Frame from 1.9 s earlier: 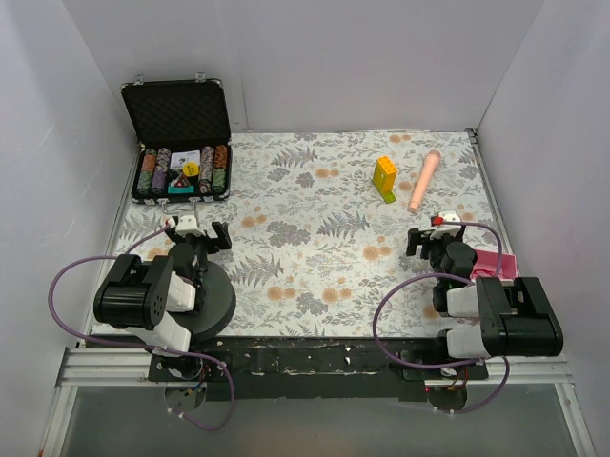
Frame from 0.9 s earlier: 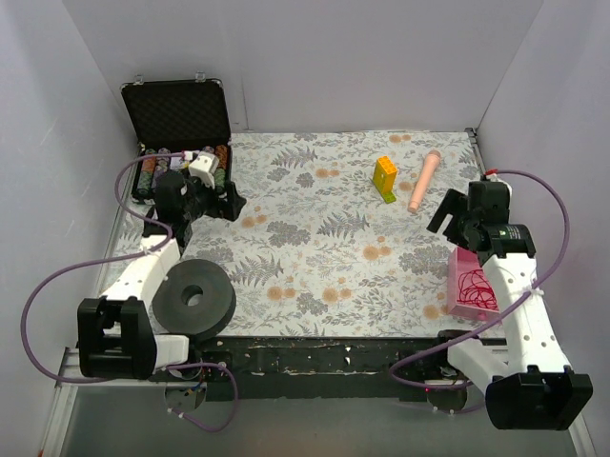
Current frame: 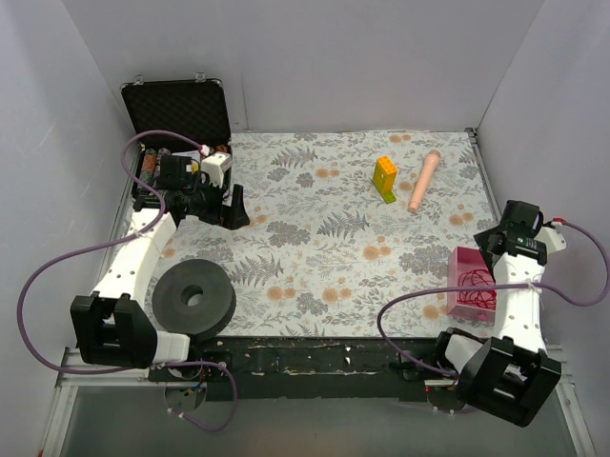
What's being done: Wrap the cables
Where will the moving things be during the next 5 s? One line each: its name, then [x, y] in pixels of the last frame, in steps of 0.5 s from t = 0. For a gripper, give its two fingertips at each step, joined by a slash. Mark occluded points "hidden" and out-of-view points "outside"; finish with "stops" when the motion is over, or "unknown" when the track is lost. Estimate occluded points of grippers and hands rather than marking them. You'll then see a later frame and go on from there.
thin red cable: [478, 288] [478, 288] [478, 288] [478, 288] [478, 288] [485, 266] [501, 217] [482, 249] [457, 287] [451, 270] [429, 228]
tangled red cable bundle: [478, 288] [478, 288] [478, 288] [478, 288] [478, 288] [484, 267] [493, 223] [471, 259] [445, 298] [437, 281] [418, 242]
robot's left gripper: [223, 213]/[250, 221] [224, 210]/[251, 219] [227, 212]/[253, 222] [228, 216]/[253, 227] [228, 216]/[253, 227] [229, 215]/[253, 228] [231, 215]/[254, 228] [234, 216]/[256, 231] [238, 214]/[258, 230] [240, 214]/[260, 230] [291, 184]/[307, 212]
robot's right gripper: [484, 247]/[495, 271] [486, 261]/[493, 274] [500, 254]/[500, 254] [486, 261]/[494, 281] [489, 266]/[492, 274] [499, 255]/[499, 255] [551, 168]/[551, 168] [554, 160]/[554, 160] outside [555, 154]/[555, 154] [465, 144]/[465, 144]

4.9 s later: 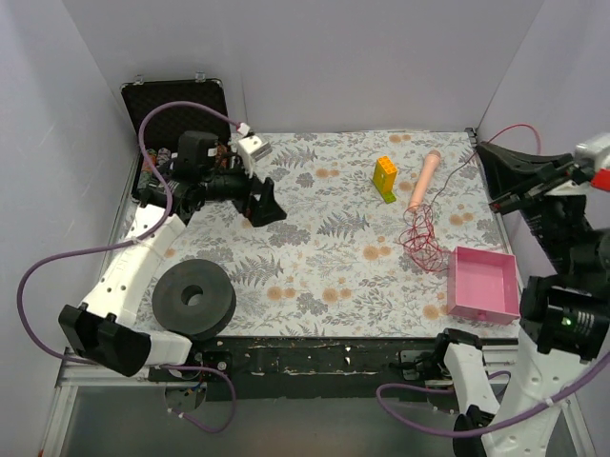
thin red cable: [435, 225] [397, 246] [394, 242] [390, 227] [378, 214] [351, 202] [276, 167] [256, 136] [85, 203] [85, 243] [281, 198]
tangled red cable bundle: [423, 239] [387, 261] [388, 255] [388, 240] [371, 232] [385, 230] [415, 206] [457, 175] [492, 215] [505, 224] [475, 271]
robot's left gripper: [271, 192]/[289, 215] [407, 203]/[414, 239] [428, 198]/[429, 199] [420, 142]/[422, 143] [416, 123]/[418, 124] [385, 82]/[387, 83] outside outside outside outside [231, 85]/[234, 86]
robot's right gripper: [481, 139]/[481, 139] [447, 154]/[447, 154] [446, 153]/[452, 150] [415, 222]/[440, 224] [385, 221]/[408, 211] [375, 217]/[375, 217] [420, 215]/[420, 215] [486, 151]/[486, 151] [517, 196]/[517, 196] [543, 195]/[543, 195] [500, 272]/[500, 273]

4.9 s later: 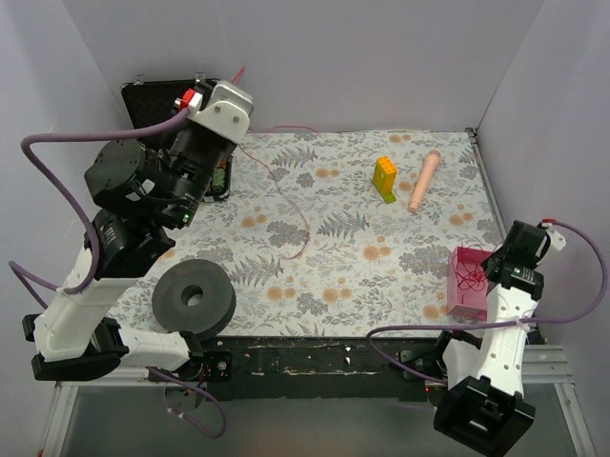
thin red cable: [284, 195] [262, 219] [276, 231] [312, 230] [301, 233] stops
robot's left gripper: [231, 83]/[234, 84] [210, 86]/[213, 87] [296, 146]/[298, 148] [325, 148]/[326, 150] [321, 137]/[323, 139] [322, 132]/[324, 134] [322, 131]/[324, 133] [322, 133]/[323, 134] [322, 134]/[324, 136] [323, 140]/[324, 142] [322, 143]/[323, 144]
robot's right gripper: [498, 269]/[498, 269] [497, 265]/[509, 296] [467, 188]/[493, 196] [358, 217]/[375, 197] [337, 220]/[344, 204] [325, 228]/[328, 205] [330, 227]/[333, 207] [336, 223]/[342, 206] [347, 225]/[351, 206] [348, 216]/[353, 195] [345, 224]/[345, 224]

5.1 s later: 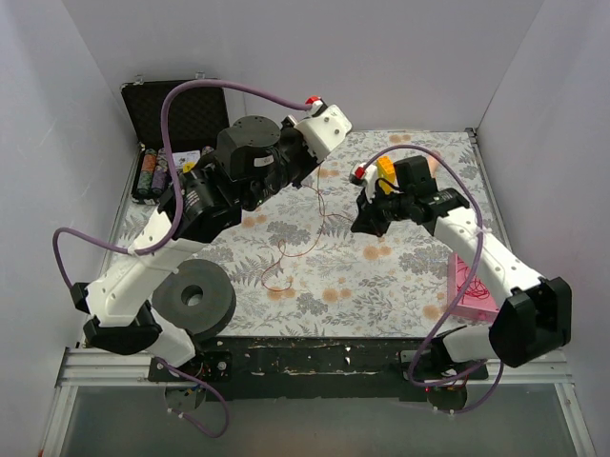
dark grey spool: [193, 299] [193, 299] [193, 299] [193, 299] [193, 299] [193, 299] [193, 299] [193, 299] [211, 295] [261, 285] [299, 251]
thin red cable: [303, 233] [306, 226] [299, 239] [296, 247] [304, 248] [277, 229] [276, 224] [276, 222] [266, 212] [236, 185] [150, 224]
robot's left gripper: [316, 141]/[317, 142] [262, 185]/[283, 213] [315, 188]/[321, 218] [323, 206]/[324, 210] [320, 200]/[320, 201] [243, 140]/[245, 141] [229, 135]/[231, 136] [233, 138]/[235, 138] [234, 132]/[235, 133] [128, 48]/[130, 48] outside
robot's right gripper: [350, 228]/[350, 228] [356, 193]/[356, 193] [329, 205]/[329, 205] [325, 209]/[325, 209] [325, 216]/[329, 194] [279, 244]/[295, 232] [231, 280]/[248, 279] [220, 286]/[229, 289] [222, 285]/[222, 285] [273, 288]/[273, 288] [317, 259]/[317, 259]

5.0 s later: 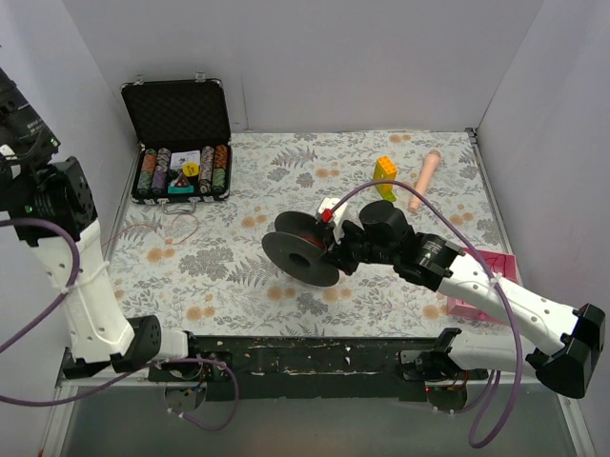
dark grey spool: [301, 248] [314, 261] [316, 267] [321, 267] [326, 267] [332, 267] [338, 268] [347, 268] [350, 270] [353, 270] [363, 267]
thin red cable: [143, 228] [205, 276] [233, 291] [231, 291] [229, 291] [231, 291] [234, 291] [237, 291] [239, 291] stops
robot's left gripper: outside [254, 172]/[255, 174] [303, 235]/[304, 236] [309, 246]/[310, 247] [310, 248]/[310, 249] [312, 251]/[312, 252] [318, 258]/[318, 259] [325, 261]/[325, 262] [333, 258]/[334, 260] [335, 257]/[335, 259] [336, 228]/[345, 259]
robot's right gripper: [318, 258]/[318, 258] [331, 268]/[331, 268] [337, 274]/[337, 273] [335, 271]/[335, 259] [338, 247]/[340, 240] [339, 252]/[344, 242] [347, 246]/[353, 235] [348, 257]/[355, 248] [350, 259]/[355, 254] [356, 255]/[356, 255] [361, 251]/[361, 251]

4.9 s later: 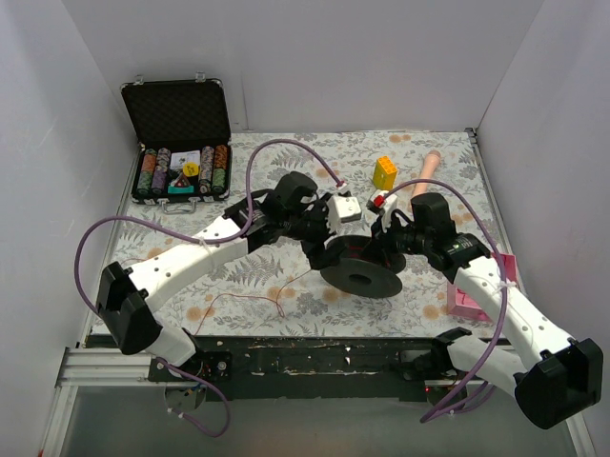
dark grey spool: [363, 267] [364, 268] [368, 268] [371, 268] [375, 270] [376, 271] [349, 234] [325, 177] [304, 122] [297, 91] [301, 107]
thin red cable: [242, 291] [243, 291] [243, 291] [245, 291] [246, 291] [248, 293] [243, 289] [241, 273] [243, 254] [238, 247] [252, 245]
robot's left gripper: [333, 235]/[342, 263] [351, 216]/[358, 248] [357, 226]/[359, 254] [366, 236]/[368, 257] [370, 251]/[370, 258] [369, 255]/[370, 256] [342, 224]/[343, 226] [309, 152]/[311, 153] [289, 93]/[292, 94] [278, 66]/[281, 67] [286, 77]/[289, 78]
robot's right gripper: [361, 251]/[361, 251] [364, 248]/[364, 248] [370, 252]/[370, 252] [376, 256]/[376, 256] [378, 256]/[378, 256] [376, 254]/[378, 252] [372, 241]/[389, 227] [363, 229]/[383, 215] [288, 256]/[306, 239] [263, 215]/[283, 206] [290, 197]/[290, 197]

